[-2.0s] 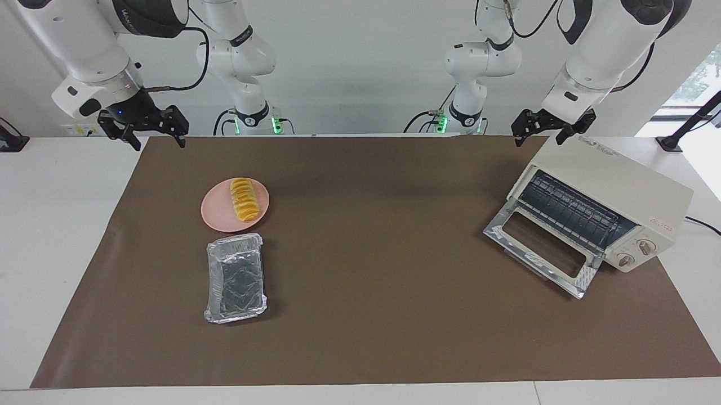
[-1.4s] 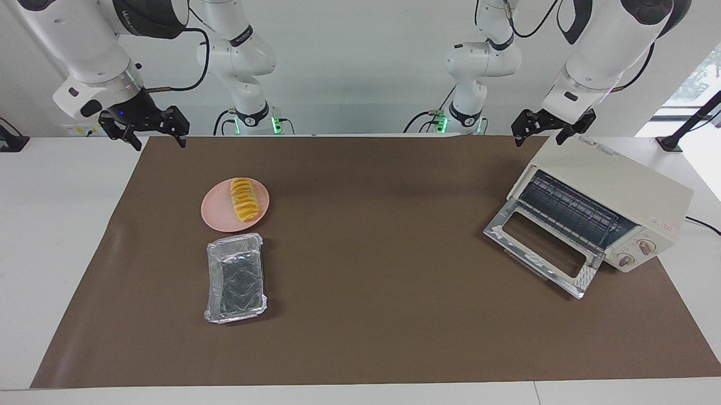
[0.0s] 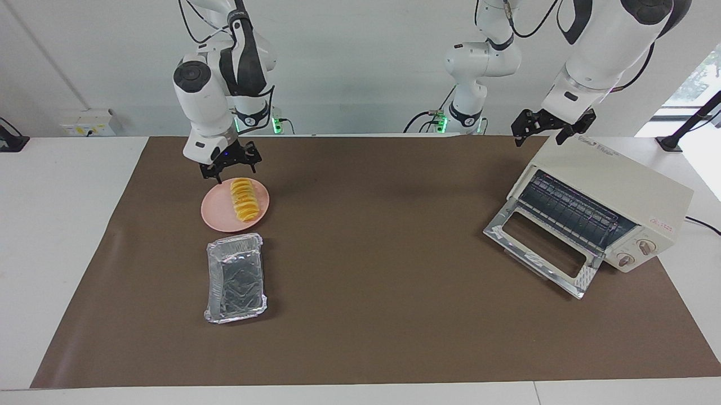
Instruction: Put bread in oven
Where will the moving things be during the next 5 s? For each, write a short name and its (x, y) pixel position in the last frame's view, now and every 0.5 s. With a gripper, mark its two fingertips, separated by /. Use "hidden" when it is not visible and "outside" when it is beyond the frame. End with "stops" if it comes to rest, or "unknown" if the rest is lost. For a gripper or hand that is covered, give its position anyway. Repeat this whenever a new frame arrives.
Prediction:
yellow ridged bread: (244, 199) (244, 199) (244, 199) (245, 199) (245, 200) (244, 199) (233, 202) (231, 230) (232, 262) (237, 281) (237, 285)
robot's right gripper: (221, 181)/(252, 171) (222, 209)/(250, 195) (230, 214)/(255, 198) (230, 214)/(254, 199) (241, 211)/(250, 206) (243, 207)/(246, 205) (229, 207)/(233, 205) (227, 239)/(231, 238) (228, 279)/(232, 278) (231, 293)/(235, 291) (225, 294)/(245, 287)

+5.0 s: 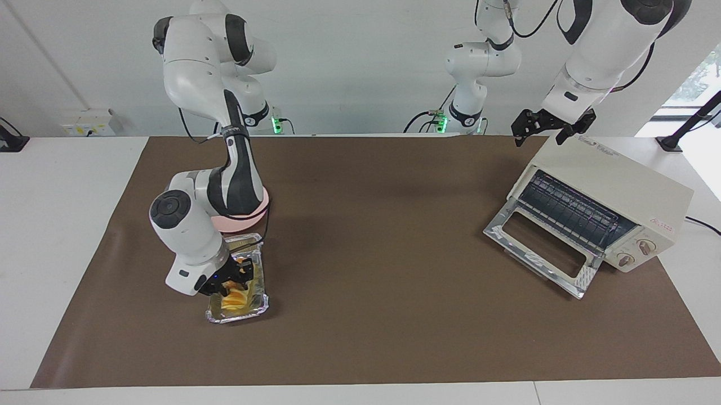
yellow ridged bread: (237, 285) (238, 288) (238, 288) (238, 288) (236, 287) (237, 264) (297, 231) (369, 225) (381, 238) stops
aluminium foil tray: (237, 278) (237, 278) (237, 278) (238, 278) (236, 277) (240, 255) (302, 221) (375, 217) (387, 230) stops
robot's right gripper: (225, 294)/(245, 287) (200, 287)/(235, 276) (189, 292)/(225, 280) (201, 292)/(220, 285) (211, 289)/(212, 289) (213, 267)/(213, 267) (273, 231)/(273, 231) (349, 223)/(350, 223) (363, 237)/(363, 237) (359, 235)/(367, 235) (330, 228)/(362, 231)

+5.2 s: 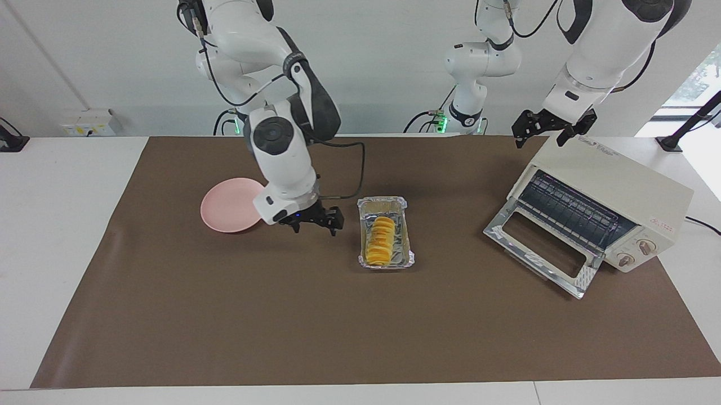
yellow ridged bread: (381, 241) (381, 241) (381, 241) (381, 241) (381, 241) (381, 241) (382, 241) (398, 243) (462, 250) (557, 254) (570, 234)
aluminium foil tray: (385, 233) (385, 233) (385, 233) (385, 233) (385, 233) (385, 233) (387, 233) (403, 235) (467, 243) (558, 246) (569, 228)
robot's left gripper: (521, 145)/(559, 142) (512, 145)/(550, 145) (423, 167)/(460, 168) (362, 226)/(394, 224) (342, 229)/(371, 226) (352, 232)/(368, 230) (357, 231)/(363, 230) (374, 233)/(374, 233) (435, 241)/(436, 240) (545, 256)/(545, 255) (547, 234)/(547, 234)
robot's right gripper: (300, 230)/(333, 233) (213, 223)/(251, 218) (143, 184)/(184, 177) (128, 145)/(170, 140) (127, 153)/(168, 149) (122, 137)/(164, 133) stops

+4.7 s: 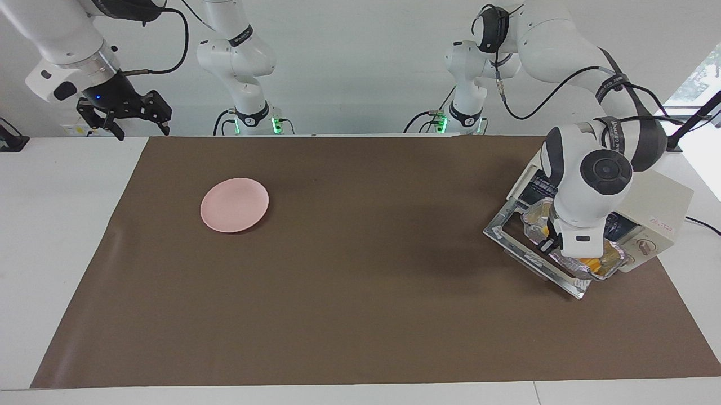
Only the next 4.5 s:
yellow ridged bread: (573, 249) (568, 226) (570, 218) stops
aluminium foil tray: (575, 241) (566, 220) (569, 213) stops
robot's left gripper: (553, 247)/(554, 247) (547, 226)/(548, 225) (558, 217)/(558, 216) (559, 217)/(561, 214) (563, 237)/(584, 215) (581, 192)/(616, 180) (538, 145)/(578, 143) (537, 142)/(576, 142) (533, 143)/(571, 144) unknown

